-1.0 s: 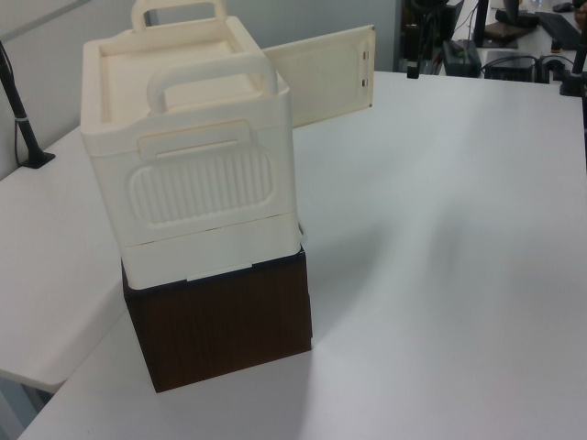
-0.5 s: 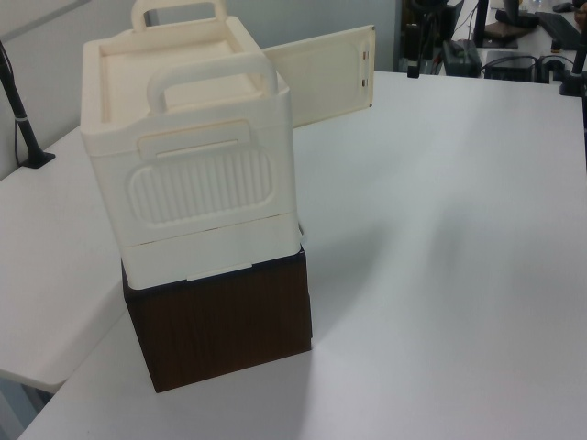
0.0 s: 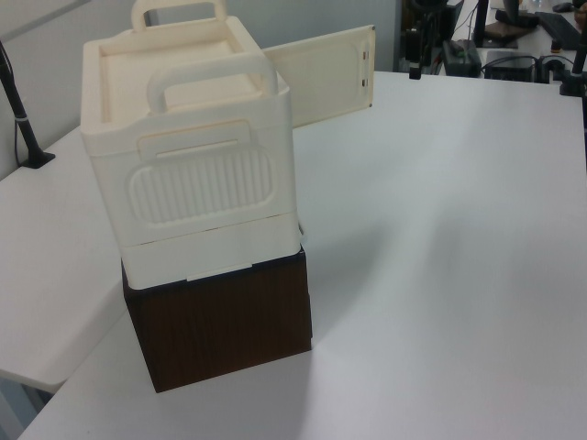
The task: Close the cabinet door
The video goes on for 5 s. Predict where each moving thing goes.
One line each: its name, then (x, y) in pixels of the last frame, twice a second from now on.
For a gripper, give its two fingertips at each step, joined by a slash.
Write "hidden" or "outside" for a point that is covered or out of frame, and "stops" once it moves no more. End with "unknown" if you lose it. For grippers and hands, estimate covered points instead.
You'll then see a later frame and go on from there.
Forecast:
cream plastic cabinet door: (312, 81) (312, 81) (312, 81) (312, 81) (315, 83) (321, 94) (315, 111) (278, 129) (269, 131) stops
gripper: (426, 63)/(417, 76) (421, 71)/(421, 71) (403, 42)/(403, 42) outside (342, 11)/(342, 11) (356, 47)/(356, 47) (352, 64)/(352, 64) (310, 92)/(310, 92) (303, 93)/(303, 93) (364, 85)/(364, 85) (425, 59)/(425, 59)

